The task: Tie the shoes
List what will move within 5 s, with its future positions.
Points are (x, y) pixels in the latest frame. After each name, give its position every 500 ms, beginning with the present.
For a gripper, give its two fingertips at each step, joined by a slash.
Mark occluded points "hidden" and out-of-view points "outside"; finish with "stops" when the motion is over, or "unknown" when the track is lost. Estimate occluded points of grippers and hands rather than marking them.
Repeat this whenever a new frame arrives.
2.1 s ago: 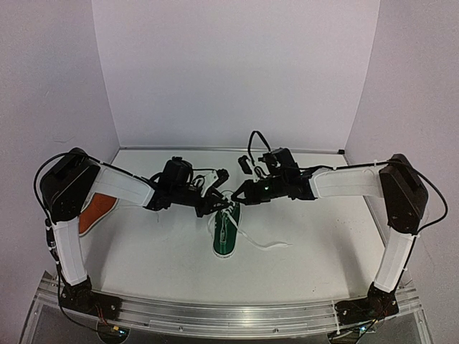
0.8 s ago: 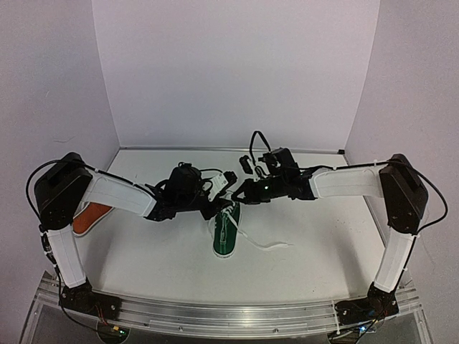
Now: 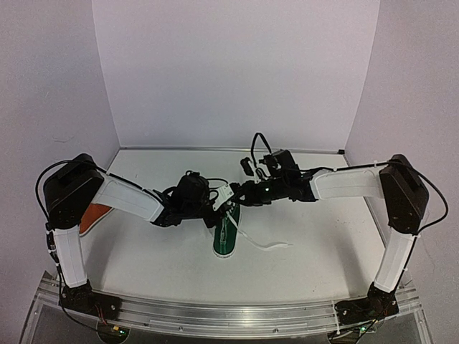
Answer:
white shoelace: (242, 231) (242, 231) (242, 231) (242, 232) (242, 232) (236, 208) (231, 207) (227, 213) (226, 214) (224, 215) (223, 216)
left gripper: (234, 206)/(232, 204) (234, 206)/(232, 204) (233, 207)/(232, 205) (232, 207)/(231, 205) (232, 208)/(231, 206) (231, 211)/(230, 209) (230, 212)/(229, 210) (230, 213)/(229, 211) (229, 213)/(229, 211) (229, 214)/(228, 210) (227, 217)/(226, 207)
right gripper: (231, 201)/(231, 199) (255, 227)/(255, 225) (263, 245)/(262, 241) (263, 254)/(261, 249) (269, 258)/(268, 255) (256, 188)/(254, 185) (245, 180)/(244, 177) (236, 191)/(236, 188) (228, 202)/(228, 197) (224, 209)/(224, 203) (224, 210)/(224, 208)

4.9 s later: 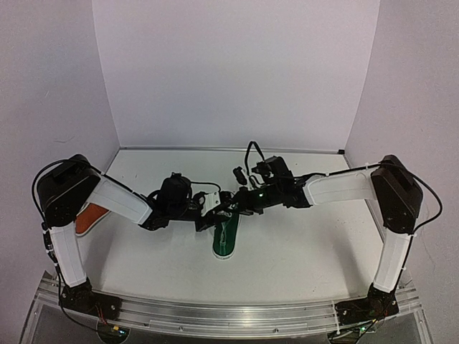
left gripper: (229, 217)/(227, 207) (219, 213)/(218, 207) (210, 209)/(209, 206) (200, 209)/(201, 207) (200, 210)/(201, 208) (214, 220)/(215, 218) (229, 238)/(229, 236) (242, 243)/(242, 232) (225, 217)/(226, 209) (224, 210)/(224, 204) (226, 209)/(226, 206)

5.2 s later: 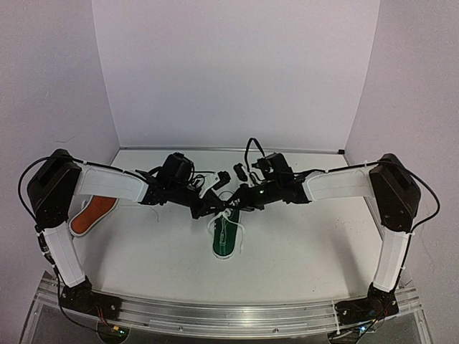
left gripper: (226, 209)/(226, 206) (220, 218)/(221, 214) (212, 220)/(209, 209) (205, 209)/(199, 198) (209, 208)/(202, 196) (213, 213)/(208, 203) (214, 214)/(212, 207) (216, 215)/(215, 211) (216, 215)/(216, 213) (213, 216)/(213, 214) (212, 216)/(212, 214)
right gripper: (224, 206)/(224, 204) (221, 208)/(221, 205) (214, 208)/(214, 206) (202, 216)/(202, 214) (210, 199)/(210, 196) (220, 192)/(219, 189) (222, 202)/(222, 198) (225, 211)/(224, 207) (228, 216)/(227, 212) (232, 214)/(231, 211) (231, 211)/(231, 208)

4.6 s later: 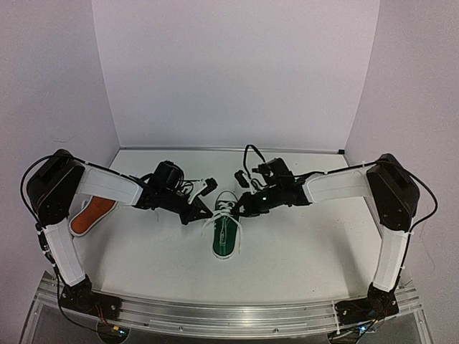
left gripper: (213, 216)/(213, 214) (212, 216)/(212, 214) (216, 208)/(213, 199) (226, 211)/(222, 204) (226, 217)/(224, 211) (226, 220)/(224, 214) (225, 217)/(224, 214) (223, 212)/(222, 210) (227, 210)/(226, 208) stops

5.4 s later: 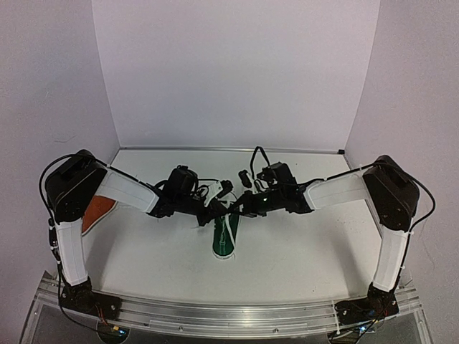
right gripper: (228, 212)/(228, 210) (224, 214)/(224, 211) (230, 208)/(230, 205) (237, 202)/(237, 199) (234, 208)/(234, 205) (231, 213)/(231, 210) (228, 213)/(228, 210) stops

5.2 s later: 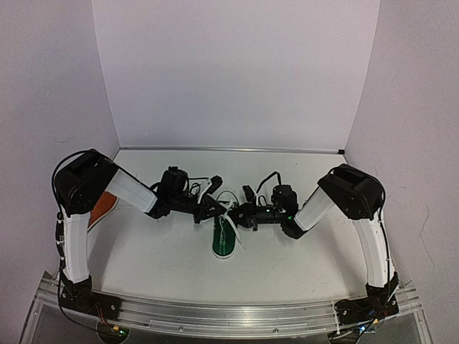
left gripper: (227, 211)/(227, 209) (226, 212)/(225, 209) (223, 210)/(221, 205) (222, 205)/(216, 194) (222, 204)/(216, 194) (228, 198)/(222, 190) (231, 197)/(228, 193) (225, 200)/(224, 197) (222, 196)/(220, 193) (228, 196)/(223, 189) (233, 199)/(230, 193)

